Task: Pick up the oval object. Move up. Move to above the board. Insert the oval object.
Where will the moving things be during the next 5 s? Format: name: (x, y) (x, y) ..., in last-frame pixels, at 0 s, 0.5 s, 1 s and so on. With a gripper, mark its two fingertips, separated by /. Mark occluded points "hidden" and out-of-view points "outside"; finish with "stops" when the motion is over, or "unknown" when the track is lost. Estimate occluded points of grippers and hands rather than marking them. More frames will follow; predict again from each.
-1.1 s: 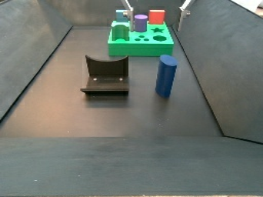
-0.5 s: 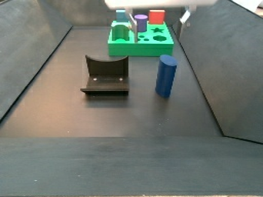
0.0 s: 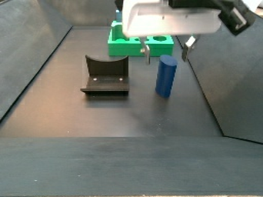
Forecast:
dark blue oval peg: (166, 76) (166, 76) (166, 76) (165, 76) (165, 73) (170, 57) (184, 31) (196, 9) (203, 0) hidden hidden
gripper: (149, 63)/(181, 60) (150, 72)/(180, 68) (159, 74)/(172, 72) (157, 74)/(171, 72) (157, 70)/(171, 68) (161, 53)/(176, 51) (174, 27)/(190, 25) outside outside outside outside

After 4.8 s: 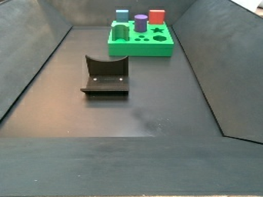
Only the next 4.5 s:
dark blue oval peg: hidden hidden hidden hidden (144, 0) (144, 3) (143, 7) (143, 9) (141, 10) (141, 15)
gripper: outside outside outside outside outside outside outside/(145, 1) (143, 5)/(144, 8) (139, 6)/(140, 9) (142, 10)/(142, 13)

